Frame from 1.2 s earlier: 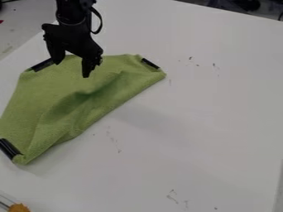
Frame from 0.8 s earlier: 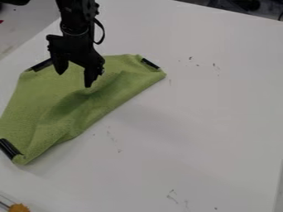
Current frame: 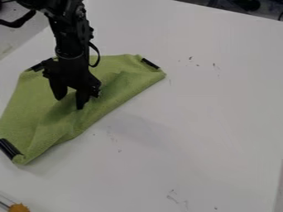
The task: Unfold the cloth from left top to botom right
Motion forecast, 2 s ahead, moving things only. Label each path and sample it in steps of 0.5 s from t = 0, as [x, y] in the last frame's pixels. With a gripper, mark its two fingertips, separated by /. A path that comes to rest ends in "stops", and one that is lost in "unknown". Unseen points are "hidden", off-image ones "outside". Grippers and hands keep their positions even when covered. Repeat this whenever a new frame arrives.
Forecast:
green cloth with black tape: [71, 100] [71, 100] [70, 103] [74, 110] [80, 120]
black robot gripper: [59, 99]/[80, 109] [62, 93]/[70, 98] [75, 109]/[83, 113] [89, 135]/[98, 139] [93, 162]/[113, 167]

